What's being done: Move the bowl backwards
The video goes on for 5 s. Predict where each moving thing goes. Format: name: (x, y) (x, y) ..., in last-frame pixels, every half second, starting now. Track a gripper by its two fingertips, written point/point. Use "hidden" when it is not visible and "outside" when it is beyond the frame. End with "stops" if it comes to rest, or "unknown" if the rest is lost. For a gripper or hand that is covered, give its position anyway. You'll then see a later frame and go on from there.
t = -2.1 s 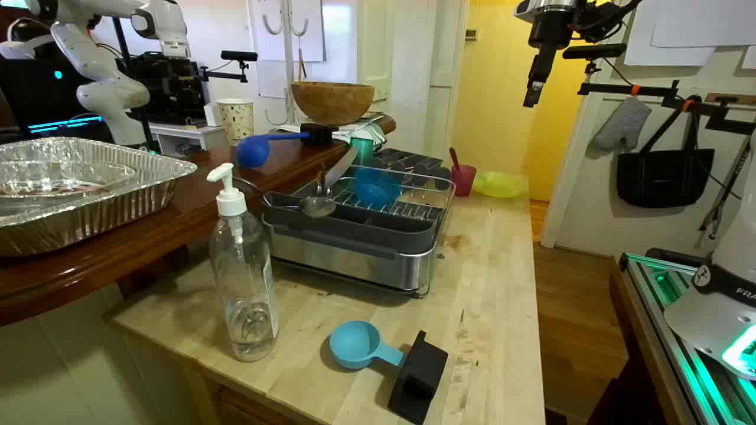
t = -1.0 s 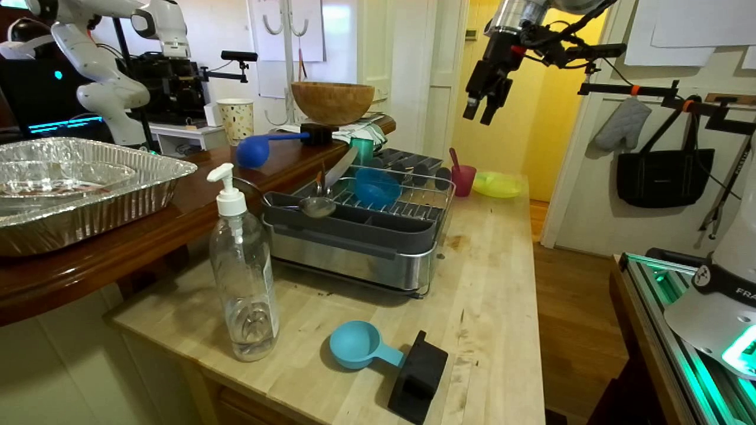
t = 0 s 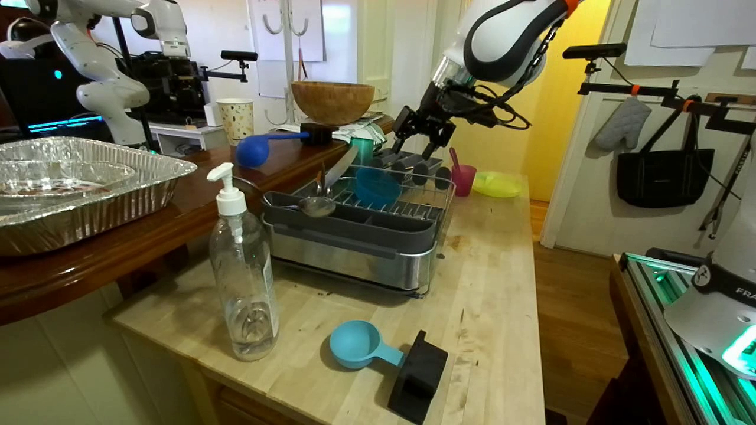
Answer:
translucent blue bowl: (377, 187) (377, 187) (377, 187) (377, 187) (377, 187) (377, 187) (373, 188) (362, 183) (346, 172) stops
gripper: (424, 159)/(396, 153) (415, 161)/(387, 155) (414, 161)/(386, 155) (403, 165)/(374, 159) (385, 168)/(356, 161) (370, 177)/(343, 172) (355, 179)/(346, 177) (349, 178)/(347, 178) (334, 153)/(334, 152) (338, 147)/(337, 146) (343, 147)/(342, 145)

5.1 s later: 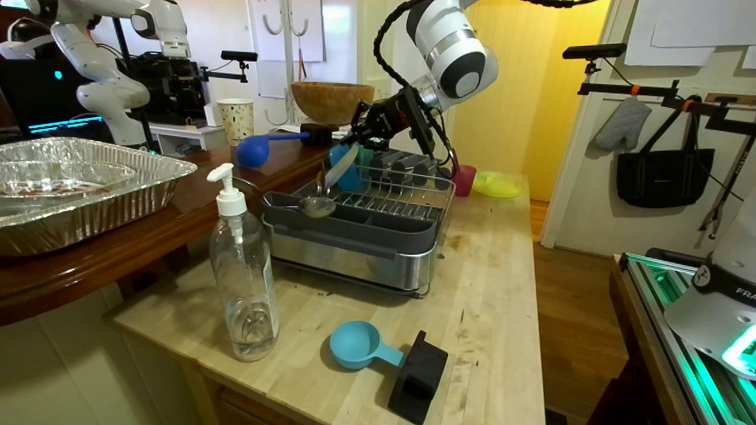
gripper: (342, 146)/(341, 145) (340, 138)/(339, 137) (339, 136)/(339, 135) (341, 137)/(341, 136) (344, 139)/(343, 138) (341, 140)/(340, 138) (343, 141)/(342, 139) (343, 129)/(342, 128) (337, 138)/(336, 137) (337, 153)/(336, 152) (336, 160)/(335, 159)

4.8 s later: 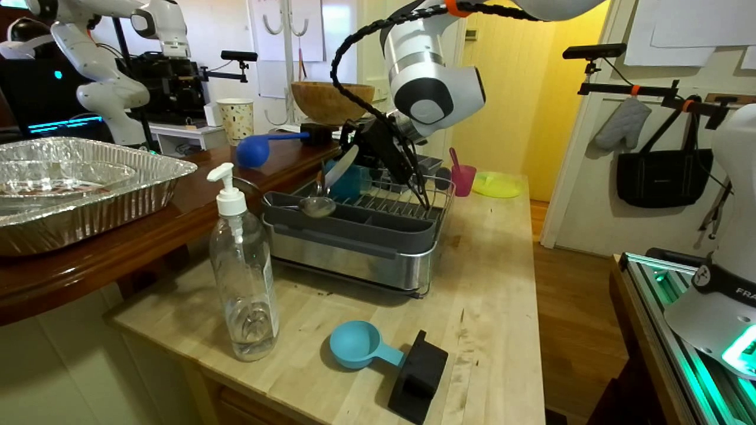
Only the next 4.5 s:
gripper: (336, 160)/(335, 159) (336, 161)/(335, 159) (339, 161)/(326, 141) (341, 149)/(321, 117) (346, 152)/(325, 121) (357, 140)/(335, 111) (376, 144)/(355, 121) (395, 137)/(376, 122) (402, 120)/(389, 109) (411, 117)/(401, 108)

